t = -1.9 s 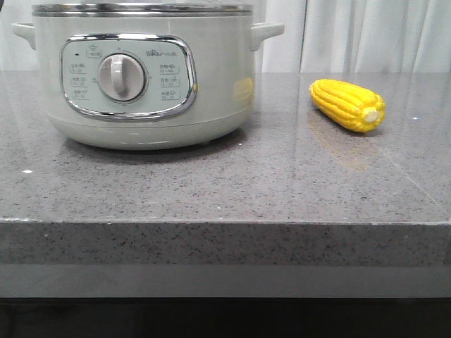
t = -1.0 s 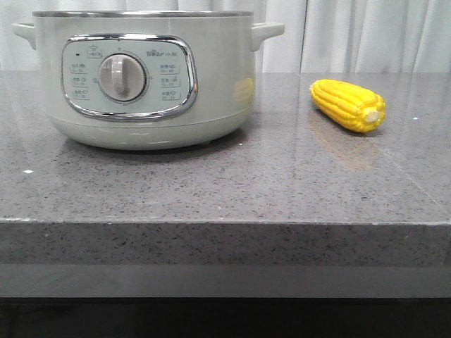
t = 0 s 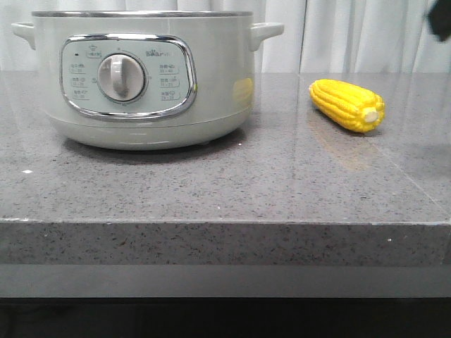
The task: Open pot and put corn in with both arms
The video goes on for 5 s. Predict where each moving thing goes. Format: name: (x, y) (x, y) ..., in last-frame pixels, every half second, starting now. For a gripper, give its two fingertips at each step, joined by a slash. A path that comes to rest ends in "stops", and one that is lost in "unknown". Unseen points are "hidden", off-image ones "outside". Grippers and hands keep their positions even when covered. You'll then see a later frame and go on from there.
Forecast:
yellow corn cob: (347, 106) (347, 106) (350, 105) (354, 43) hidden hidden hidden hidden hidden hidden hidden
right gripper: (442, 41)/(450, 35) (326, 92)/(381, 85) (331, 115)/(369, 100) (335, 53)/(371, 37) (252, 48)/(288, 34) (169, 42)/(204, 32) (138, 14)/(195, 10) outside outside outside outside

